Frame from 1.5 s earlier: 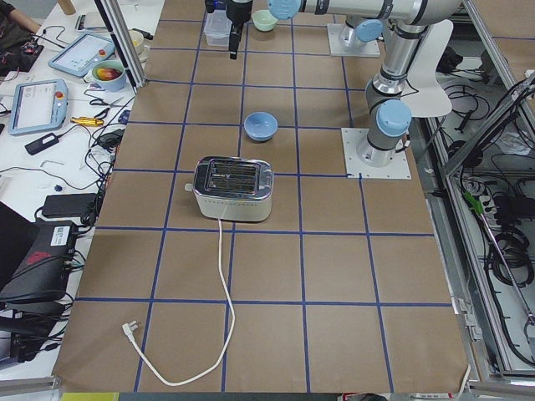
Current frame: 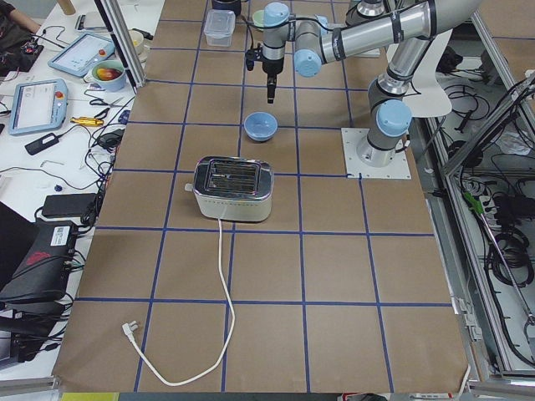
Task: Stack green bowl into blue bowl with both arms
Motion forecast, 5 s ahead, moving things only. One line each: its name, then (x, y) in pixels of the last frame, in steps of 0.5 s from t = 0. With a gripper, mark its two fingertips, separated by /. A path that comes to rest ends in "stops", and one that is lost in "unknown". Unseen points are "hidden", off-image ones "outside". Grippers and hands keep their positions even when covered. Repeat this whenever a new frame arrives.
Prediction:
blue bowl: (261, 126) (261, 126) (261, 126) (259, 121) (251, 98) (248, 84) (248, 79) stops
green bowl: (265, 20) (265, 20) (265, 20) (265, 20) (265, 20) (265, 20) hidden hidden (258, 22) (255, 34) (251, 48)
left gripper: (271, 104)/(271, 99) (265, 112)/(266, 108) (261, 118)/(262, 115) (258, 113)/(259, 111) (251, 90)/(251, 88) (245, 74)/(245, 72) (241, 66)/(242, 63) (236, 59)/(237, 55) (238, 58)/(239, 54) (239, 60)/(240, 56) (239, 62)/(240, 59)
right gripper: outside outside outside outside outside outside outside (266, 15)/(266, 12) (260, 16)/(260, 13) (256, 27)/(256, 25) (253, 41)/(253, 38)

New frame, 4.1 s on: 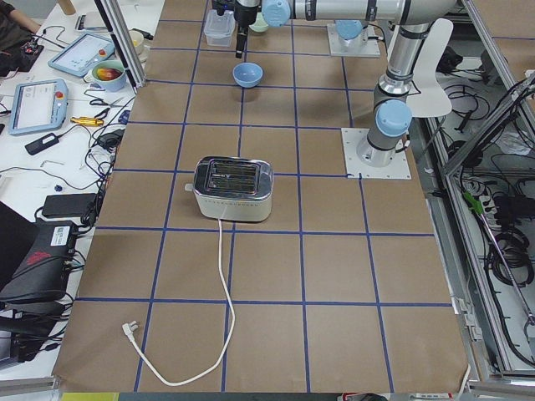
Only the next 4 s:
green bowl: (258, 22) (254, 36) (250, 50) (247, 63) (247, 71) stops
right gripper: (259, 16)/(259, 13) (256, 29)/(256, 27) (253, 43)/(253, 40) (250, 55)/(250, 52) (248, 59)/(248, 55) (248, 32)/(248, 29) (248, 23)/(248, 20) outside outside

